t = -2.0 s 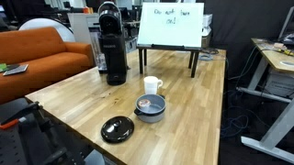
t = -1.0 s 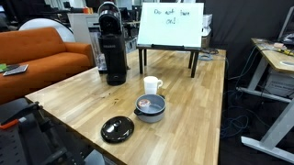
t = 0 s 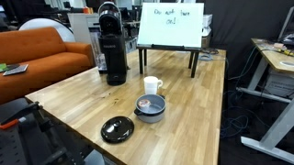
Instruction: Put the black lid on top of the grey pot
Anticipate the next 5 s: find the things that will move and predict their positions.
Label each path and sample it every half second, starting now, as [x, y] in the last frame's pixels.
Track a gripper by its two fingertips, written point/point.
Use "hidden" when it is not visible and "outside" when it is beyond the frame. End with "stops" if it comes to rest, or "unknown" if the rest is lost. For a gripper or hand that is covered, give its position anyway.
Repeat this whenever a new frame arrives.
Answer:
gripper: outside [108, 39]/[75, 30] [108, 38]/[75, 29] [115, 38]/[83, 31] [131, 68]/[104, 60] [140, 74]/[119, 63] [141, 74]/[120, 63] [133, 96]/[116, 81] [139, 122]/[123, 106] [140, 121]/[124, 106] [127, 128]/[111, 113]

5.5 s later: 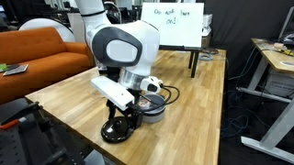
black lid: [118, 129] [118, 129] [118, 129] [118, 129] [118, 129] [118, 129] [118, 129] [123, 125] [122, 116] [117, 112] [124, 105]
gripper: [127, 134]/[111, 120] [125, 134]/[110, 120] [125, 134]/[109, 121] [126, 134]/[109, 121] [124, 132]/[108, 120] [121, 131]/[108, 121] [119, 129]/[112, 124] [123, 126]/[117, 122] [125, 112]/[118, 108] [115, 112]/[109, 107] [123, 100]/[117, 96]

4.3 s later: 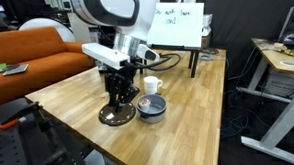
black lid: [117, 113] [118, 109] [136, 97] [142, 98] [149, 100] [151, 102] [152, 102] [153, 104] stops
gripper: [118, 111]/[112, 107] [118, 107]/[112, 102] [136, 94]/[129, 91] [151, 96]/[145, 93] [154, 96]/[148, 93] [153, 101]/[147, 98] [154, 100]/[148, 97] [156, 103]/[150, 100] [158, 103]/[146, 97] stops

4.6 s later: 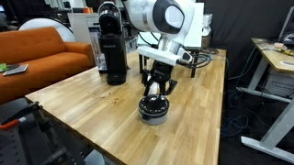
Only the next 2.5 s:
gripper: [158, 103]/[146, 97] [158, 103]/[146, 97] [163, 97]/[145, 89] [152, 95]/[134, 86] [133, 99]/[118, 87] [125, 101]/[112, 87]

